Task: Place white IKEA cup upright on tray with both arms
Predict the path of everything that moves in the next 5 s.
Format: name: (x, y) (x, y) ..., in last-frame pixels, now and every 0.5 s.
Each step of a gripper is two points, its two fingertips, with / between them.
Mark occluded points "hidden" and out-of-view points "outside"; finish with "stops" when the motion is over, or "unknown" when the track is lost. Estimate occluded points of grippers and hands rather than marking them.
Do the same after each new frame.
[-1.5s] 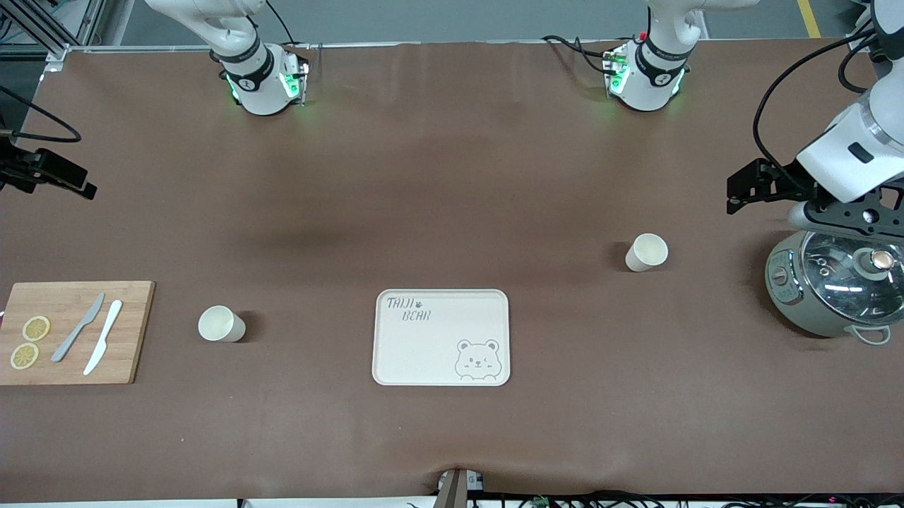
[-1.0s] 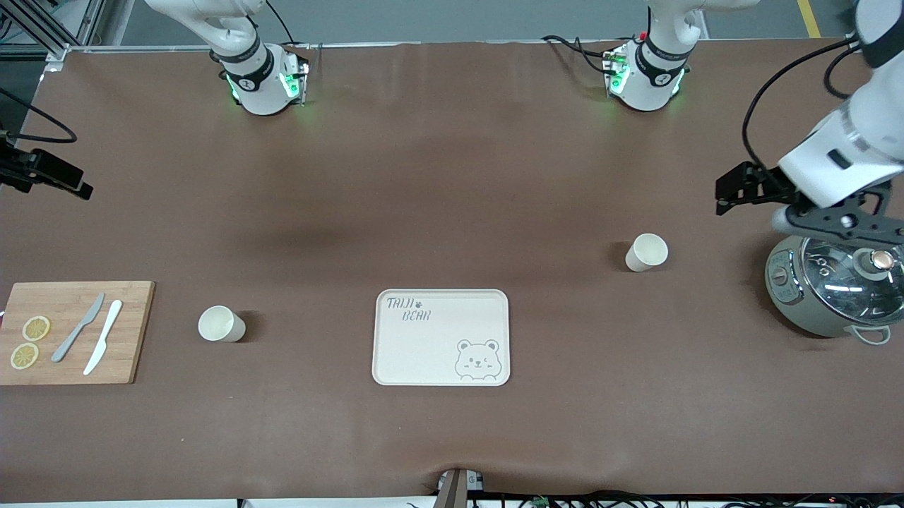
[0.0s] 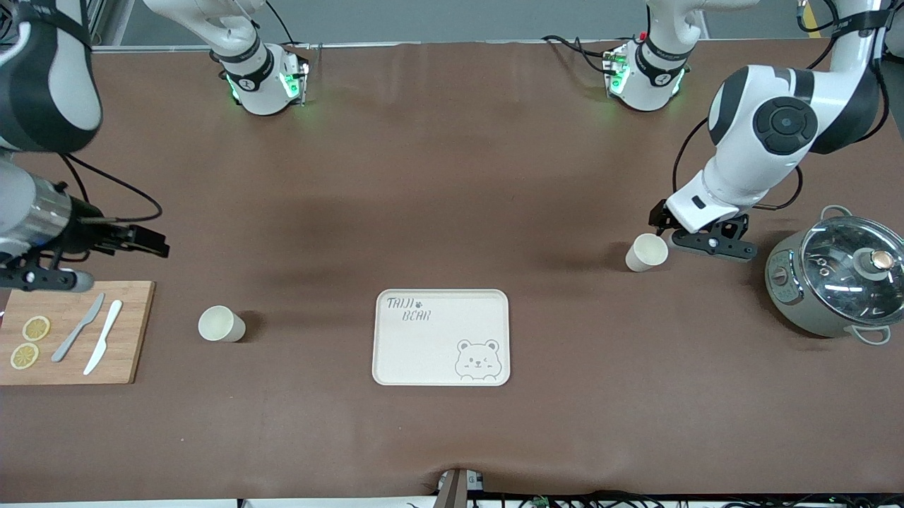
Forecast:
white cup: (220, 325) (220, 325) (220, 325) (221, 325) (224, 326) (232, 335) (262, 342) (308, 337) hidden hidden hidden
white cup: (647, 253) (647, 253) (647, 253) (647, 253) (644, 257) (621, 274) (546, 299) (498, 327) (488, 329) (478, 332) (470, 334)
robot's left gripper: (660, 233)/(707, 242) (658, 240)/(700, 250) (648, 254)/(687, 264) (638, 260)/(673, 269) (650, 266)/(659, 268) (640, 283)/(642, 283) (544, 305)/(545, 305) (500, 339)/(502, 339) (480, 342)/(481, 342) stops
robot's right gripper: (115, 249)/(164, 251) (153, 293)/(196, 296) (199, 327)/(238, 329) (216, 330)/(252, 332) (232, 329)/(242, 329) (237, 336)/(239, 336) (271, 341)/(272, 341) (333, 336)/(334, 337) (381, 332)/(383, 332) (409, 323)/(411, 323) (405, 326)/(419, 327)

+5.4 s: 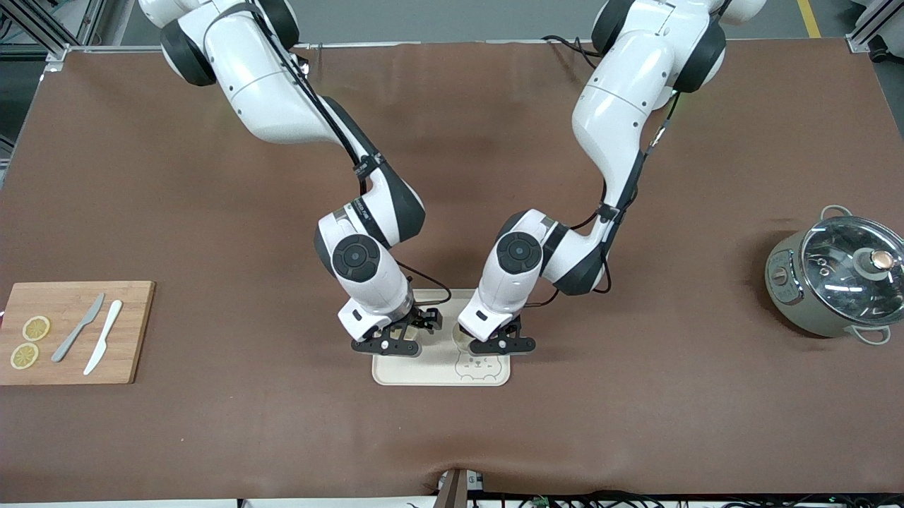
robot's left gripper: (481, 339)/(483, 339) (484, 336)/(516, 332) (612, 355)/(662, 353) (731, 327)/(787, 331) (768, 256)/(828, 262) (765, 205)/(824, 211) (753, 197)/(812, 205) (727, 195)/(785, 202) (732, 196)/(790, 202) (740, 195)/(801, 201) (733, 193)/(794, 200)
robot's right gripper: (395, 328)/(430, 330) (362, 330)/(403, 335) (277, 336)/(321, 346) (167, 333)/(213, 343) (97, 313)/(145, 321) (74, 271)/(123, 277) (50, 231)/(101, 237) (38, 203)/(91, 208) (30, 195)/(85, 201) stops

